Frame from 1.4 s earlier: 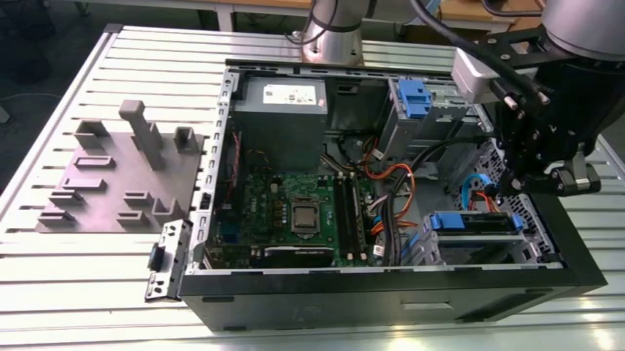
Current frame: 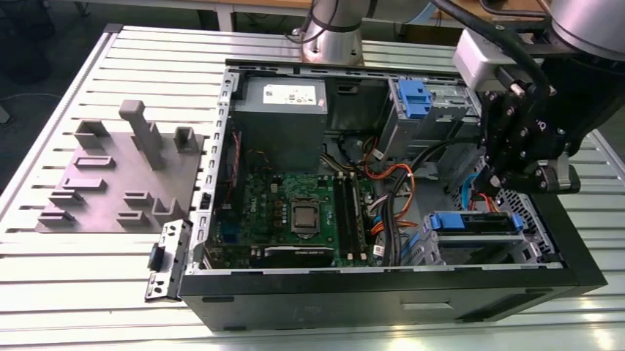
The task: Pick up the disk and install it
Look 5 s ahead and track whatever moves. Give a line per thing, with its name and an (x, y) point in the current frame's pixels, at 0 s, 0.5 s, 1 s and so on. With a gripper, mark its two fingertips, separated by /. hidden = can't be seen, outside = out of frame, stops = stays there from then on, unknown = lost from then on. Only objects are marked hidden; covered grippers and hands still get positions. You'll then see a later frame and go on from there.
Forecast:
gripper: (483, 188)/(484, 189) (491, 188)/(491, 188) (497, 186)/(497, 187) (496, 185)/(496, 185) (496, 185)/(496, 185) (495, 182)/(497, 188) (494, 180)/(499, 191) (491, 176)/(499, 192) (489, 175)/(497, 191) stops

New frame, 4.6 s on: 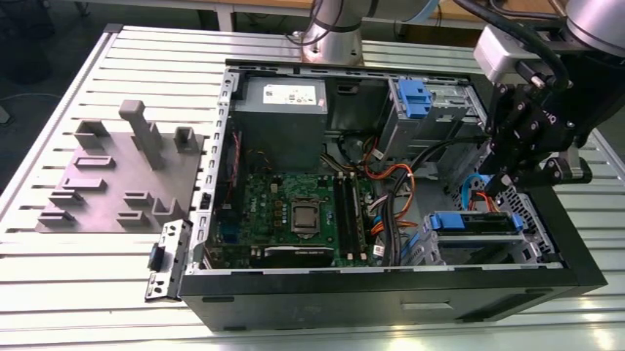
gripper: (487, 174)/(494, 189) (486, 176)/(493, 191) (484, 179)/(491, 194) (482, 183)/(489, 197) (484, 189)/(486, 193) (484, 189)/(486, 193) (484, 189)/(486, 193) (484, 190)/(486, 194) (485, 194)/(487, 199) (485, 202)/(487, 206) (482, 205)/(484, 209)

